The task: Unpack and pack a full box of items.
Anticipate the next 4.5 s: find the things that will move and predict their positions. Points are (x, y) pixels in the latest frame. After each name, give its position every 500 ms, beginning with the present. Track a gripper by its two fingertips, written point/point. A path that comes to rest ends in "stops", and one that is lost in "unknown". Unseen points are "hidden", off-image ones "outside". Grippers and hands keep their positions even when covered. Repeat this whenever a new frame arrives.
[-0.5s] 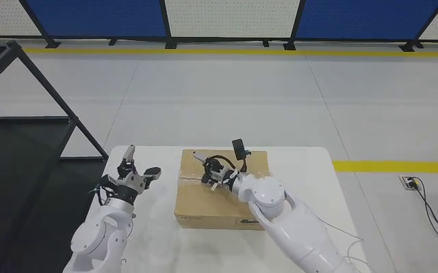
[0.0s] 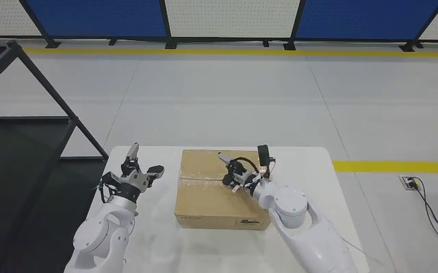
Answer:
robot's left gripper: (160, 169)/(134, 143) (164, 168)/(140, 142) (166, 168)/(142, 141) (166, 168)/(143, 141) (167, 168)/(143, 142) (167, 169)/(144, 142) (168, 168)/(144, 141) stops
robot's right gripper: (220, 152)/(228, 179) (246, 152)/(249, 180) (274, 152)/(268, 180) (287, 148)/(274, 175) (288, 148)/(274, 173) (279, 160)/(277, 164) (273, 167)/(273, 167) (274, 170)/(274, 170) (272, 173)/(272, 174) (297, 163)/(297, 164)

